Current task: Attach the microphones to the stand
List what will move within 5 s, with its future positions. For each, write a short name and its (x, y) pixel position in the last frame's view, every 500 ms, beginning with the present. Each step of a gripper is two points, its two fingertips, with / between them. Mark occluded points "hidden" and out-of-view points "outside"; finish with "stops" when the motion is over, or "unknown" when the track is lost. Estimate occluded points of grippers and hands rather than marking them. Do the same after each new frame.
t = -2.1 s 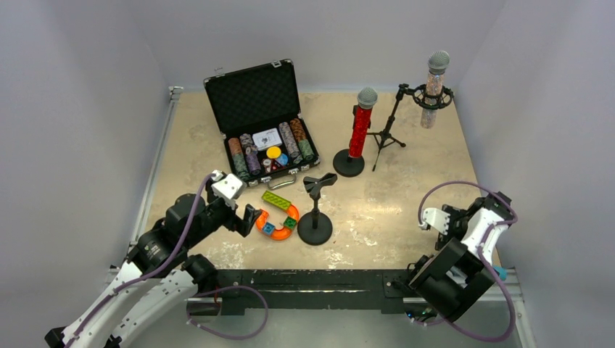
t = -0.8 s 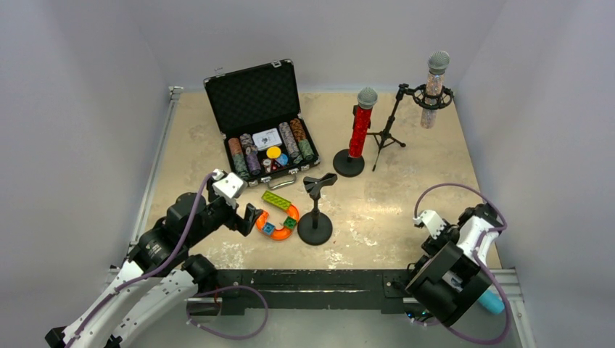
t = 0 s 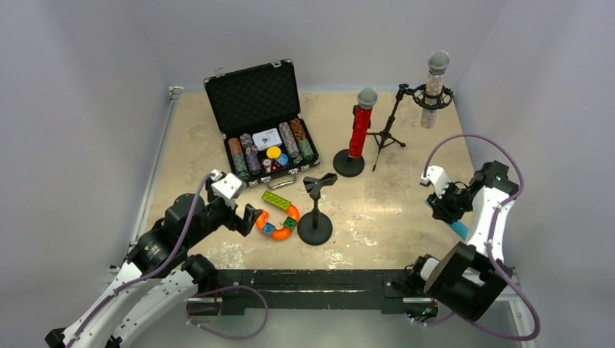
blue microphone: (450, 220) (419, 222) (395, 222) (387, 217) (387, 211) (387, 205) (386, 185) (384, 175) (382, 171) (339, 160) (314, 145)
robot's left gripper: (237, 189)/(261, 209) (245, 198)/(267, 216) (269, 212)/(283, 233) (273, 204)/(284, 228) (283, 183)/(291, 211) (301, 169)/(308, 200) (338, 153)/(350, 177) (376, 150)/(388, 167) (394, 157)/(397, 161) (357, 144)/(362, 148) (281, 147)/(286, 150)
robot's right gripper: (434, 215)/(439, 208) (399, 217)/(401, 207) (376, 218)/(377, 208) (375, 207)/(376, 196) (380, 199)/(380, 187) (380, 189)/(379, 178) (380, 156)/(381, 148) (381, 138)/(381, 132) (380, 137)/(380, 132) (383, 152)/(384, 129) (382, 163)/(388, 127)

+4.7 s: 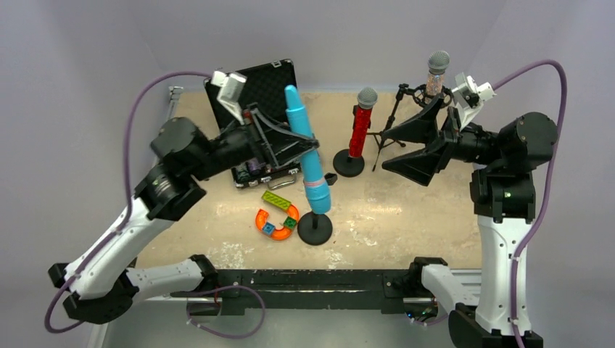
blue microphone: (307, 152) (319, 138) (330, 124) (337, 115) (332, 119) (335, 124) (375, 123) (386, 136) (380, 158) (375, 175) (375, 176)
robot's left gripper: (314, 135)/(317, 140) (284, 151)/(289, 152) (321, 115)/(320, 106) (344, 99)/(340, 87) (341, 103)/(337, 91) (341, 113)/(330, 86) (306, 128)/(296, 110) (232, 160)/(252, 176) (238, 184)/(260, 202) (248, 186)/(268, 207) (253, 184)/(271, 210)
robot's right gripper: (384, 159)/(385, 131) (370, 181)/(373, 137) (356, 177)/(351, 132) (347, 144)/(341, 105) (323, 131)/(317, 108) (320, 130)/(317, 116) (350, 138)/(351, 118) (364, 168)/(366, 154) (365, 183)/(367, 170) stops

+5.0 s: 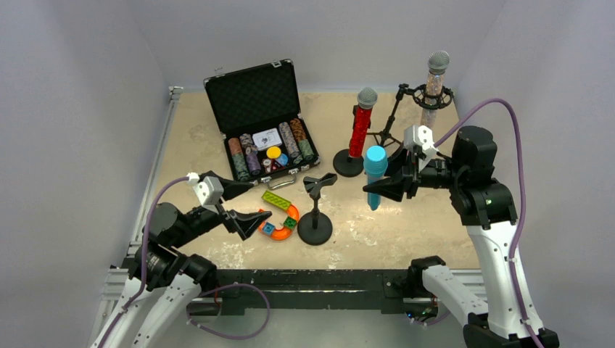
robot's left gripper: (254, 184)/(271, 210) (256, 187)/(272, 214) (260, 190)/(274, 217) (263, 190)/(276, 216) (263, 190)/(276, 216) (263, 191)/(276, 217) (263, 191)/(276, 216) (263, 191)/(276, 216) (266, 192)/(278, 221) (272, 193)/(280, 225) (279, 196)/(284, 230)

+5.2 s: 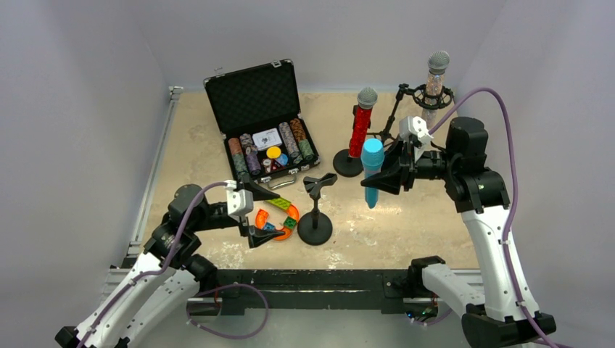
blue microphone: (372, 171) (372, 171) (372, 171) (371, 169) (370, 164) (361, 153) (344, 152) (335, 161) (331, 165) stops
robot's left gripper: (280, 197)/(285, 230) (285, 197)/(290, 231) (290, 198)/(294, 231) (297, 186)/(303, 219) (307, 170)/(315, 204) (312, 169)/(321, 197) (316, 179)/(319, 186) (316, 179)/(320, 189) (316, 179)/(321, 192) (307, 171)/(319, 199) (287, 176)/(302, 206)
robot's right gripper: (362, 179)/(363, 168) (362, 179)/(363, 168) (362, 179)/(363, 168) (362, 178)/(362, 167) (361, 177)/(362, 166) (350, 162)/(351, 151) (337, 161)/(338, 149) (324, 172)/(323, 160) (322, 176)/(321, 165) (329, 188)/(327, 161) (347, 189)/(345, 157)

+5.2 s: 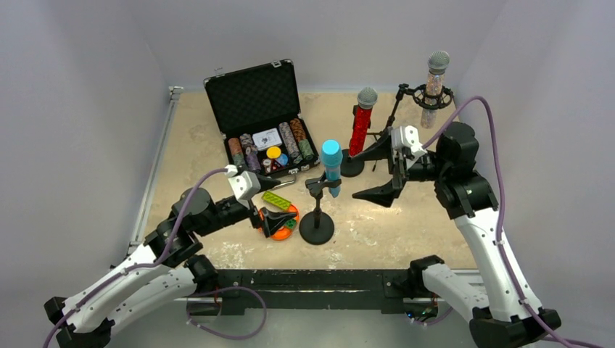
blue microphone: (332, 166) (332, 166) (332, 166) (332, 166) (332, 163) (336, 155) (343, 129) (338, 114) stops
black round-base microphone stand: (318, 211) (318, 211) (318, 211) (318, 211) (318, 210) (320, 202) (324, 176) (323, 164) stops
robot's left gripper: (281, 182)/(296, 211) (281, 199)/(295, 226) (289, 202)/(300, 231) (296, 202)/(306, 232) (307, 192)/(318, 220) (327, 193)/(328, 195) (332, 157)/(333, 158) (329, 148)/(332, 151) (311, 143)/(326, 162) (254, 155)/(280, 172) (209, 176)/(240, 180)
robot's right gripper: (353, 193)/(352, 158) (362, 206)/(364, 171) (362, 218)/(366, 186) (362, 219)/(367, 188) (363, 218)/(367, 187) (363, 218)/(367, 187) (363, 217)/(368, 186) (363, 217)/(369, 186) (365, 215)/(371, 184) (380, 193)/(399, 169) (427, 161)/(458, 167)

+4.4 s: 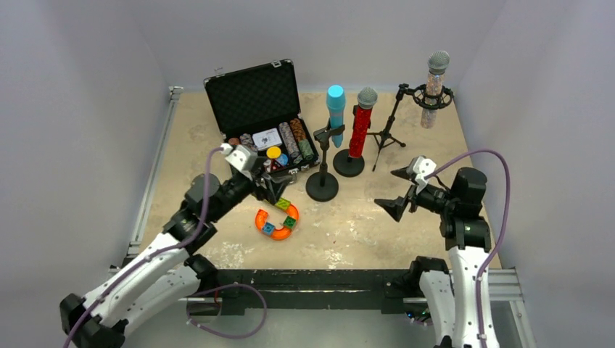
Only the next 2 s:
robot's left gripper: (267, 158)/(291, 176) (209, 175)/(240, 179) (204, 182)/(235, 187) stops
robot's right gripper: (375, 199)/(391, 172) (421, 163)/(453, 166) (433, 160)/(464, 169) (424, 163)/(455, 170) (424, 161)/(454, 168)

